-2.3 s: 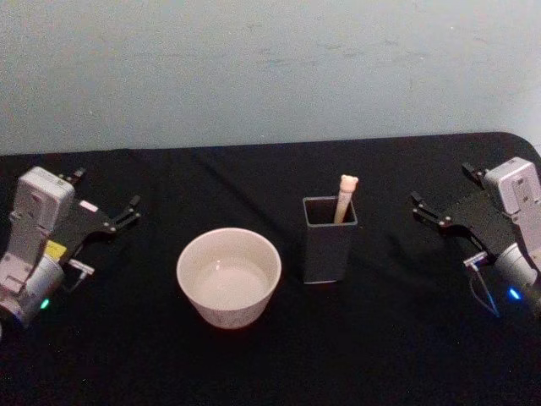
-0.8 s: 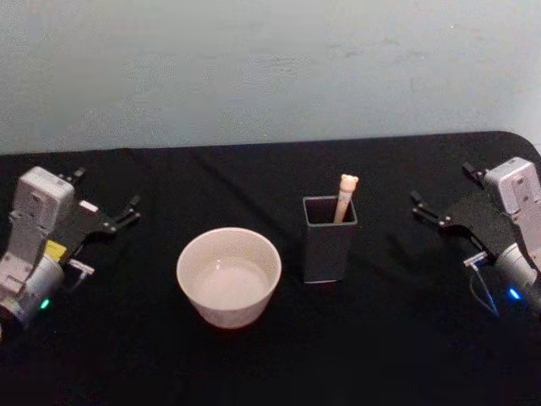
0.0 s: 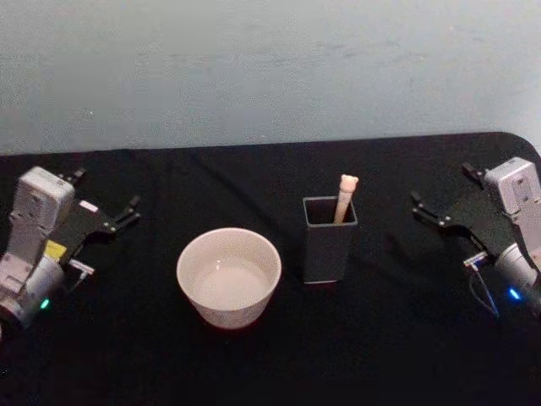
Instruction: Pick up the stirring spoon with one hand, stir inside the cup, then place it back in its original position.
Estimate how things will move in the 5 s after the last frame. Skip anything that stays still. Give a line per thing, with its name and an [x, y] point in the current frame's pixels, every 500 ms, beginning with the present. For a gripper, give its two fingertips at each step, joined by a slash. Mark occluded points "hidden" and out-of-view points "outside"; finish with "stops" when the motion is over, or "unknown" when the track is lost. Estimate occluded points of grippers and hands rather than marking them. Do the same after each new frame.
metal spoon with cream handle: [339, 222] [339, 222] [339, 222] [339, 222] [339, 222] [339, 222] [339, 222] [339, 222] [336, 222] [337, 217] [339, 205]
robot's right gripper: [418, 196]/[466, 169] [411, 195]/[459, 168] [385, 195]/[427, 168] [355, 208]/[388, 180] [340, 200]/[370, 171] [323, 198]/[352, 168] [319, 203]/[348, 173] [321, 199]/[345, 174] [329, 192]/[339, 181] [332, 190]/[338, 183] [334, 170]/[341, 162]

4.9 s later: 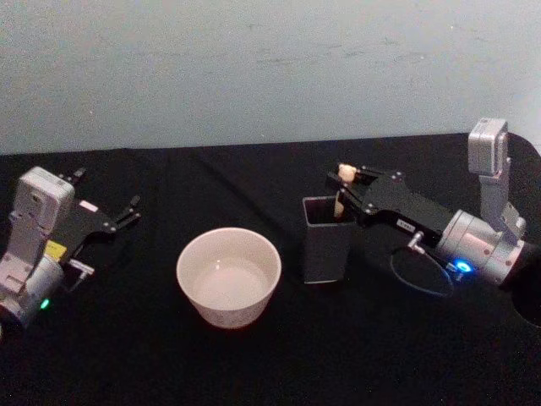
metal spoon with cream handle: [337, 212] [344, 176] [332, 156] [295, 160] [258, 163] [245, 192] [232, 220] [229, 241] [242, 250] [239, 260] [223, 256]
robot's right gripper: [333, 176]/[340, 169] [340, 141]/[348, 133] [341, 100]/[351, 92] [297, 97]/[306, 88] [247, 124]/[255, 115] [216, 171]/[223, 161] [208, 204]/[214, 194] [211, 207]/[218, 197] [232, 212]/[239, 202] [224, 236]/[230, 225] [199, 227]/[205, 217]

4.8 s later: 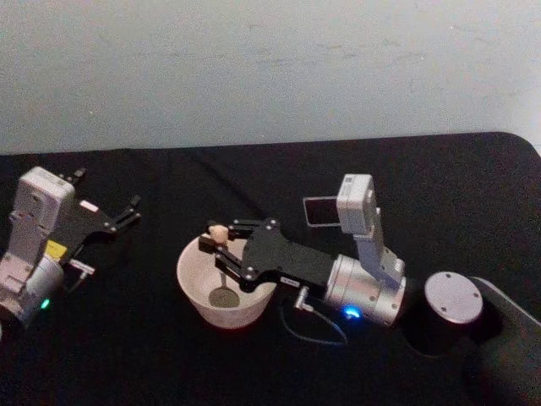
metal spoon with cream handle: [222, 267] [224, 240] [243, 240] [245, 256] [234, 262] [233, 243] [246, 244] [248, 249] [230, 250] [226, 251] [243, 249]
robot's right gripper: [203, 239]/[210, 228] [207, 211]/[214, 201] [228, 206]/[235, 197] [234, 227]/[240, 217] [208, 238]/[215, 227] [212, 213]/[219, 203] [231, 206]/[237, 196] [236, 227]/[243, 216] [207, 238]/[213, 227] [210, 214]/[216, 204] [229, 207]/[236, 198]

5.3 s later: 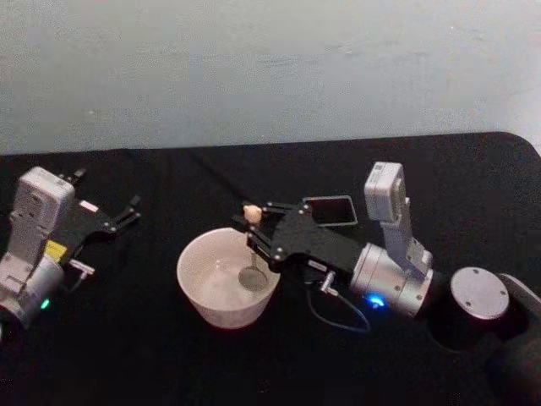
metal spoon with cream handle: [253, 249] [235, 270] [227, 249] [231, 238] [244, 213] [272, 171] [330, 156] [339, 165] [337, 176] [332, 193] [328, 209]
robot's right gripper: [238, 219]/[245, 209] [220, 242]/[226, 231] [202, 224]/[208, 214] [219, 206]/[226, 197] [226, 188]/[233, 178] [259, 135]/[267, 125] [316, 117]/[326, 106] [325, 127]/[334, 117] [320, 134]/[329, 126] [323, 156]/[332, 150] [319, 178]/[328, 172]

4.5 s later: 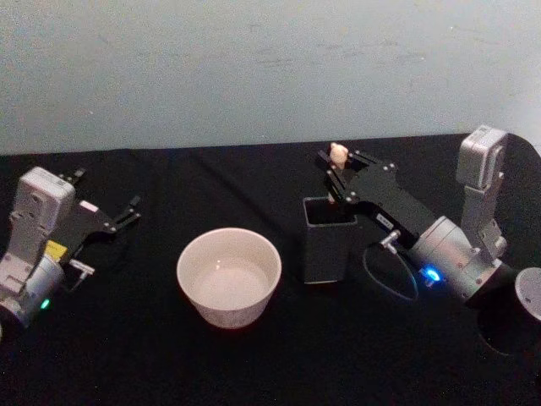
metal spoon with cream handle: [332, 193] [328, 209] [325, 219] [328, 220] [331, 220] [335, 221] stops
robot's right gripper: [323, 156]/[332, 150] [319, 178]/[328, 172] [316, 186]/[325, 181] [310, 188]/[328, 176] [301, 193]/[336, 171] [313, 141]/[357, 112] [388, 113]/[441, 100] [372, 174]/[419, 163] [373, 171]/[421, 160] stops

